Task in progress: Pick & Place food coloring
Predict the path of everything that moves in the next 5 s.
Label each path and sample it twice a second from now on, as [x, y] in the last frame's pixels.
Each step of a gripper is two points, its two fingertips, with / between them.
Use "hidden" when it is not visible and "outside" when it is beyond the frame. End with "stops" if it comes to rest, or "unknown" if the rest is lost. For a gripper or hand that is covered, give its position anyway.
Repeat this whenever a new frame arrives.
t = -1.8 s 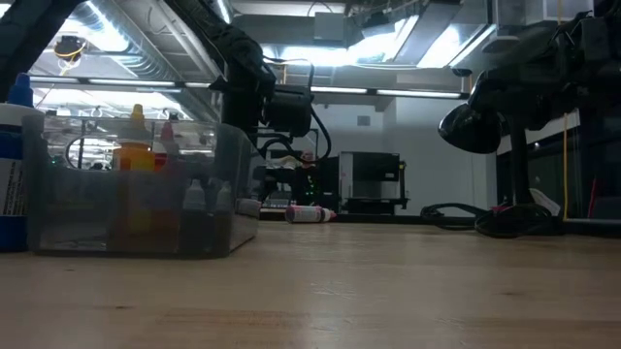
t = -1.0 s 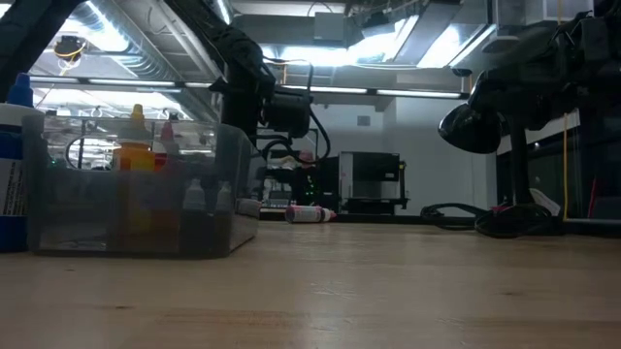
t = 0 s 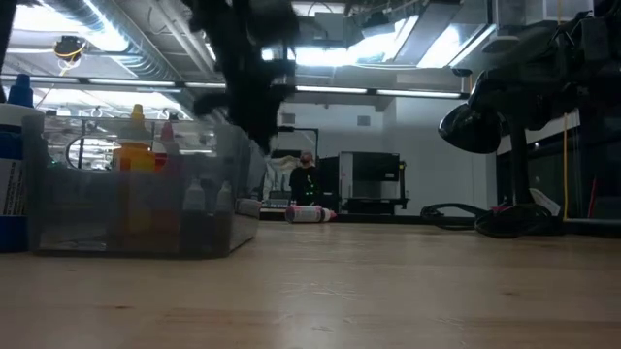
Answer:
small dark food coloring bottle: [263, 147] [252, 79] [242, 10] [245, 31] [246, 56] [239, 91] [230, 123] [230, 141] [228, 161] [219, 192] [215, 201]
robot's left gripper: [274, 147]/[269, 148] [297, 45]/[297, 43] outside [280, 46]/[285, 40] [255, 57]/[261, 52] [255, 98]/[262, 94] [218, 130]/[224, 129] [230, 127]/[236, 125] [238, 146]/[244, 144] [230, 181]/[237, 180] [227, 184]/[241, 182]

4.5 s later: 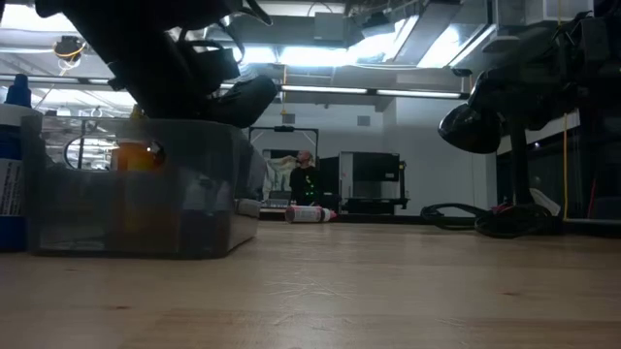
small dark food coloring bottle: [219, 192] [215, 201] [210, 210] stops
robot's left gripper: [230, 181]/[237, 180] [227, 184]/[241, 182] [227, 179]/[249, 176] [266, 103]/[287, 97] [284, 53]/[289, 50] [270, 62]/[263, 70] [218, 105]/[197, 110] [192, 131]/[165, 132] [174, 137]/[171, 138] [128, 152]/[158, 159] [144, 193]/[175, 197]

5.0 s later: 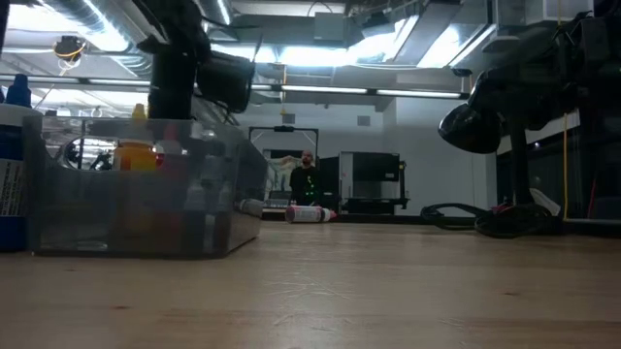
small blue food coloring bottle: hidden hidden hidden hidden hidden hidden hidden hidden hidden [187, 74] [225, 76]
robot's left gripper: [144, 193]/[175, 197] [145, 211]/[176, 215] [145, 208]/[175, 212] [136, 217]/[167, 220] [141, 218]/[169, 220] [148, 217]/[159, 218] [149, 218]/[157, 219] [146, 188]/[153, 188] [151, 113]/[156, 112] [170, 62]/[174, 60] [230, 65]/[235, 63]

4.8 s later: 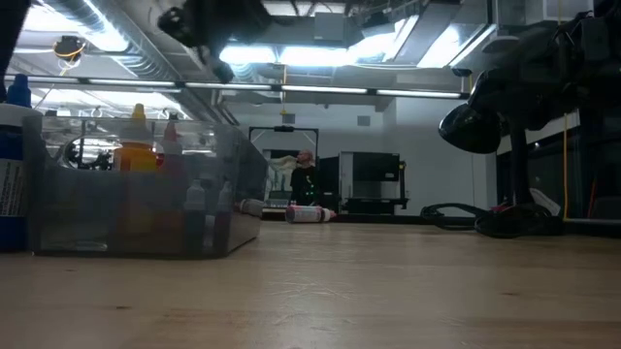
small blue food coloring bottle: [217, 65] [236, 91] [252, 117] [251, 143] [226, 171] [203, 190] [197, 203] [195, 207] [193, 211] stops
robot's left gripper: [206, 61]/[211, 59] [239, 75]/[244, 72] [234, 111]/[237, 107] [229, 134]/[232, 132] [209, 148]/[211, 146] [189, 165]/[189, 163] [185, 178]/[185, 177] [181, 187]/[181, 186] [180, 186]/[180, 184] [187, 184]/[188, 180] [238, 157]/[241, 152]

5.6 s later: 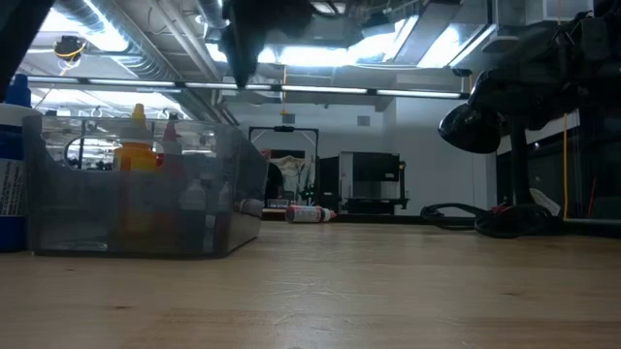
robot's left gripper: [239, 86]/[246, 74] [191, 51]/[187, 36] [174, 82]/[173, 67] [140, 114]/[141, 99] [112, 156]/[102, 149] [120, 184]/[103, 184] [127, 196]/[108, 198] [141, 206]/[122, 212] [144, 208]/[127, 212] [140, 209]/[134, 210] [129, 198]/[125, 198]

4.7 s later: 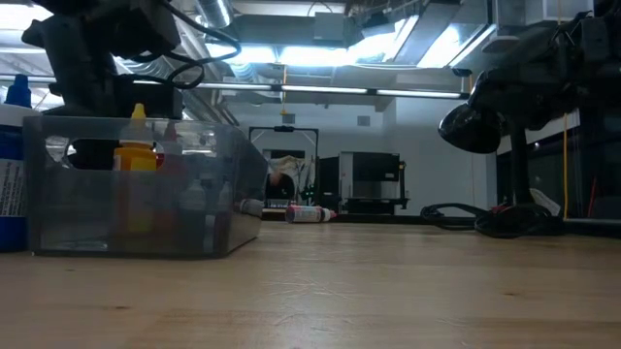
small dark food coloring bottle: hidden hidden [139, 32] [180, 23] [220, 89] [222, 162] [215, 196] [215, 214] stops
robot's left gripper: [138, 209]/[133, 210] [128, 170]/[125, 169] [137, 56]/[133, 50] [185, 14]/[182, 8] [225, 93]/[224, 91] [231, 149]/[228, 149] [224, 180]/[220, 181] [225, 200]/[222, 202] [223, 201]/[215, 204] [230, 183]/[216, 185] [216, 105]/[205, 97]

